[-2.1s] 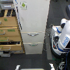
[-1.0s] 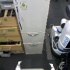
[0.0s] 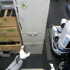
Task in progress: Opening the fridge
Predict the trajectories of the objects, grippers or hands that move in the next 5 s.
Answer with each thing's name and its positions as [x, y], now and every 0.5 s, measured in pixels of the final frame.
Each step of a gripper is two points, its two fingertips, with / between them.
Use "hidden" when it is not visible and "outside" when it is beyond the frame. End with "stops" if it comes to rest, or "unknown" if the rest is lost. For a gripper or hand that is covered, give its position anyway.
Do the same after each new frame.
left gripper: [24, 45]/[30, 51] [24, 39]/[30, 43] [22, 35]/[28, 38] [19, 31]/[26, 32] [17, 27]/[24, 27] [17, 23]/[24, 23] [17, 20]/[24, 20] [17, 19]/[23, 20] [16, 18]/[23, 19] [17, 17]/[23, 18] [18, 21]/[21, 21]

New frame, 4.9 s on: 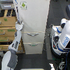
white fridge door: [32, 15] [32, 15] [32, 15] [31, 16] [31, 17] [31, 17] [31, 17] [31, 18] [31, 18] [31, 18] [31, 17]
left gripper: [18, 21]/[22, 21] [18, 22]/[20, 21] [18, 21]/[20, 22] [19, 27]/[21, 27] [19, 26]/[20, 27] [14, 32]/[15, 34] [15, 43]/[16, 46] [15, 35]/[18, 38] [14, 34]/[18, 39] [16, 34]/[20, 39] [17, 32]/[23, 36]

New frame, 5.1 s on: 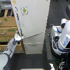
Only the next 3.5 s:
white fridge door: [31, 17] [35, 20] [42, 24] [58, 25] [59, 24] [59, 24] [58, 24] [58, 25]
left gripper: [18, 31]/[23, 36] [19, 36]/[23, 43] [17, 44]/[20, 52] [7, 56]/[9, 63] [14, 54]/[16, 64] [22, 53]/[24, 65] [31, 54]/[33, 65] [37, 50]/[39, 61]

